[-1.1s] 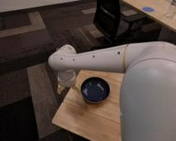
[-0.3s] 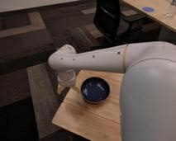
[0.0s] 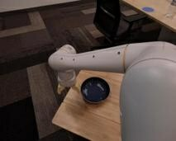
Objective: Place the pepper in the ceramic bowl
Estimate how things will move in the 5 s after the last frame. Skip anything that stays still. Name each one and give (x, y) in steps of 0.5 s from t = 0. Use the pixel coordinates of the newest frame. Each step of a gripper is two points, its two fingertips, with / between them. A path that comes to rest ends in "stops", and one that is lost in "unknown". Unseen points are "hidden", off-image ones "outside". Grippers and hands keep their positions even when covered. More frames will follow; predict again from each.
robot's right gripper: (62, 92)/(79, 91) (62, 92)/(79, 91) (62, 92)/(79, 91) (62, 92)/(79, 91) (62, 92)/(79, 91) (62, 92)/(79, 91) (62, 92)/(79, 91) (62, 92)/(79, 91) (69, 93)/(86, 91) (91, 104)/(108, 100) (91, 104)/(108, 100)

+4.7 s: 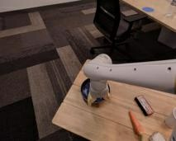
long orange pepper: (136, 125) (136, 125) (136, 125) (136, 125) (136, 125) (136, 125) (134, 119) (129, 108) (110, 88) (93, 88) (90, 88)
robot's right gripper: (91, 104)/(108, 100) (92, 105)/(110, 101) (112, 115)/(129, 112) (123, 116)/(139, 111) (124, 120)/(139, 114) (125, 124)/(139, 117) (132, 122)/(135, 120) (123, 99)/(125, 97) (105, 83)/(106, 81) (87, 88)/(88, 86) (89, 86)/(90, 84)

